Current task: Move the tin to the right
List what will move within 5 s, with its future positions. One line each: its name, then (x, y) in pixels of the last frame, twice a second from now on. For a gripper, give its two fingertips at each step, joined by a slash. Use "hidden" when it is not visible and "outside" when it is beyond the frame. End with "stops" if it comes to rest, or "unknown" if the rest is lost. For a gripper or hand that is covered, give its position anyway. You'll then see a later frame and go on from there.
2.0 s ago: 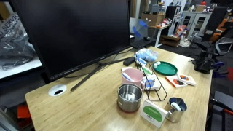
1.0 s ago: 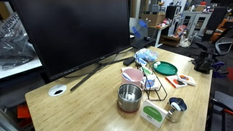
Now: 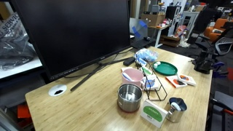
steel tin with red base: (130, 98) (130, 98) (130, 98) (130, 98) (130, 98) (130, 98) (130, 98) (130, 98) (130, 98) (127, 96) (123, 95)
gripper: (192, 36)/(190, 43) (182, 39)/(179, 47) (178, 41)/(176, 49) (155, 57)/(151, 69) (143, 67)/(139, 80) (142, 72)/(138, 85) (133, 86)/(129, 101) (126, 90)/(122, 105) (122, 94)/(119, 106) (121, 98)/(120, 102) (121, 101)/(121, 102)

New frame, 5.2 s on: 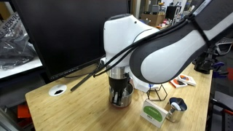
steel tin with red base: (121, 94) (122, 81) (133, 56) (146, 50) (149, 52) (160, 59) (179, 68) (186, 72) (188, 75) (188, 84) (188, 88)
gripper: (119, 102)/(118, 104) (119, 92)/(119, 93) (129, 62)/(129, 63) (141, 55)/(140, 56) (141, 56)/(140, 56) (151, 64)/(150, 64) (167, 71)/(166, 71) (176, 75)/(174, 76) (177, 77)/(175, 77) (178, 87)/(176, 87) (178, 92)/(176, 92)

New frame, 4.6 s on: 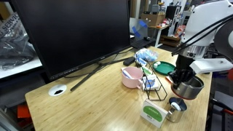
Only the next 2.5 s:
steel tin with red base: (187, 87) (188, 89) (189, 91) stops
gripper: (177, 88)/(175, 88) (178, 92)/(176, 92) (178, 93)/(177, 93) (179, 93)/(177, 93) (182, 88)/(171, 89) (183, 70)/(168, 72)

